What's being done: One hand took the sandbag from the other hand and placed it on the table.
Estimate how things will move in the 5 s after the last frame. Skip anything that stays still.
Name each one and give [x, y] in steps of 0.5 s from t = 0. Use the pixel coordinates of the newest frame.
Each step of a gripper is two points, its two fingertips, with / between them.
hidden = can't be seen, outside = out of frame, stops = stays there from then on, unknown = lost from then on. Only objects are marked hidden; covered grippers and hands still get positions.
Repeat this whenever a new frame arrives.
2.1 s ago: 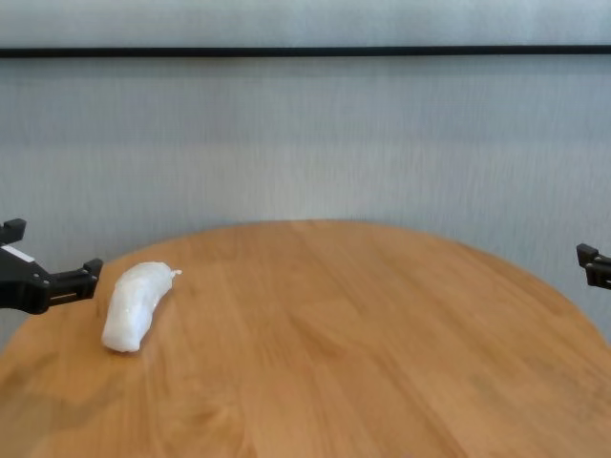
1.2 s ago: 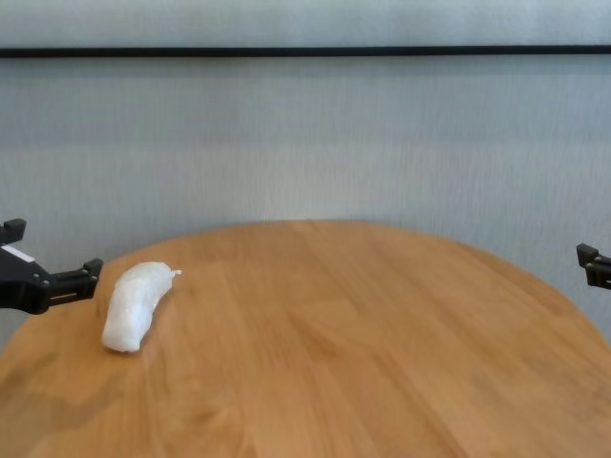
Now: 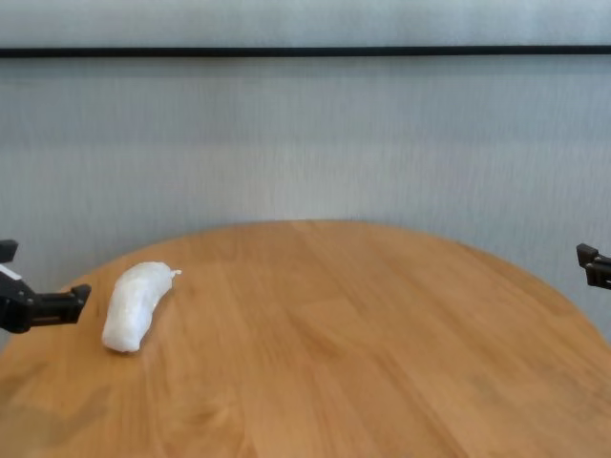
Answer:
robot's left gripper: [19, 228]/[87, 269] [24, 242]/[91, 279] [33, 260]/[102, 286] [40, 270]/[110, 291] [55, 273]/[126, 292] [79, 275]/[147, 295] [95, 274]/[162, 294] [98, 275]/[164, 294] [98, 279]/[164, 296] [98, 285]/[162, 302] [94, 290]/[159, 307]

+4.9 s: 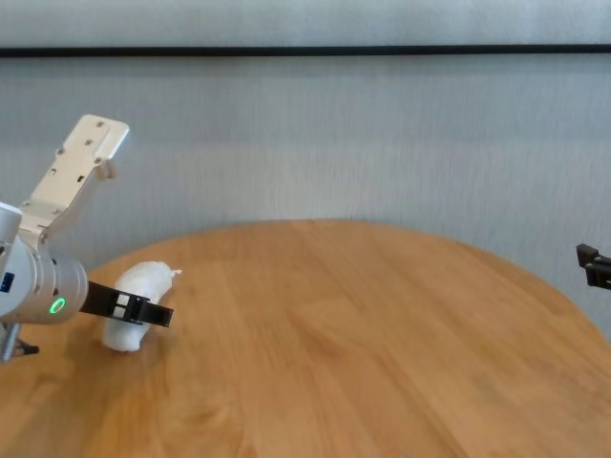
white sandbag: [136, 303] [136, 303] [135, 303] [134, 303] [133, 303] [134, 303] [134, 303] [134, 303] [134, 303] [142, 290] [153, 275]
robot's left gripper: [95, 289]/[159, 306] [93, 290]/[157, 307] [93, 290]/[157, 307] [98, 291]/[153, 306] [106, 294]/[145, 304] [110, 295]/[141, 303] [112, 295]/[139, 302] [112, 295]/[139, 302] [113, 292]/[140, 299] [120, 280]/[146, 288] [132, 264]/[158, 274]

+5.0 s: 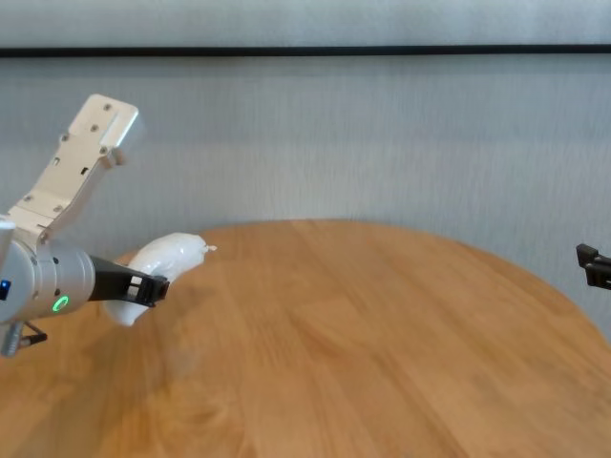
white sandbag: [153, 275] [169, 258] [192, 248] [220, 229] [242, 192] [270, 167] [309, 155] [333, 149] stops
robot's left gripper: [132, 264]/[158, 274] [147, 246]/[173, 257] [169, 235]/[195, 247] [198, 215]/[223, 227] [219, 177]/[245, 189] [249, 147]/[276, 160] [285, 132]/[312, 147] [308, 130]/[335, 146] stops

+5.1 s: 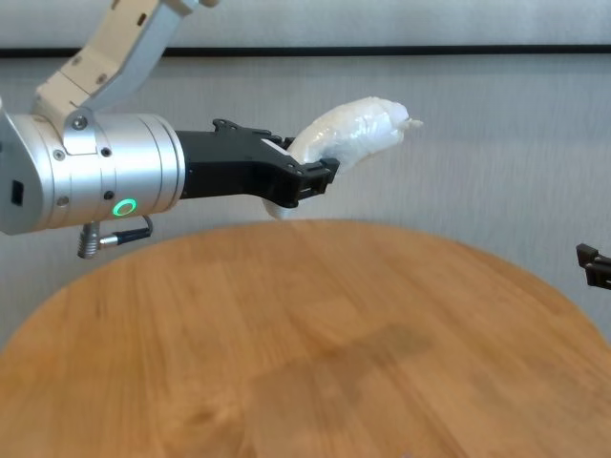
robot's right gripper: [577, 254]/outside [576, 252]/outside [567, 239]/outside [538, 210]/outside [521, 192]/[598, 142] [507, 193]/[584, 143] [477, 183]/[552, 135] [450, 149]/[527, 111] [420, 100]/[496, 87] [412, 90]/[476, 107] [408, 118]/[457, 156]

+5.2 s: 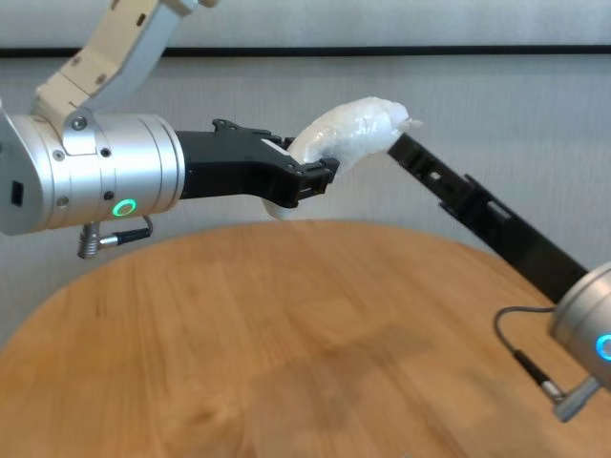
robot's right gripper: [393, 125]/[437, 169] [352, 109]/[390, 161] [343, 93]/[379, 147] [341, 92]/[378, 144] [331, 92]/[369, 143] [323, 97]/[362, 146] [322, 98]/[362, 146] [326, 100]/[359, 141] [330, 104]/[356, 137] stops

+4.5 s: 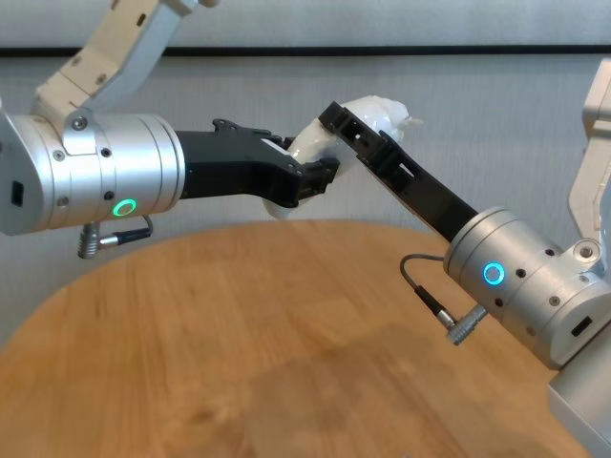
robot's left gripper: [305, 134]/[332, 150] [305, 134]/[332, 150] [304, 132]/[334, 151] [296, 128]/[343, 156] [288, 123]/[351, 161] [289, 122]/[354, 161] [296, 115]/[362, 147] [281, 126]/[343, 159] [251, 136]/[311, 174] [208, 117]/[271, 149] [168, 100]/[240, 122]

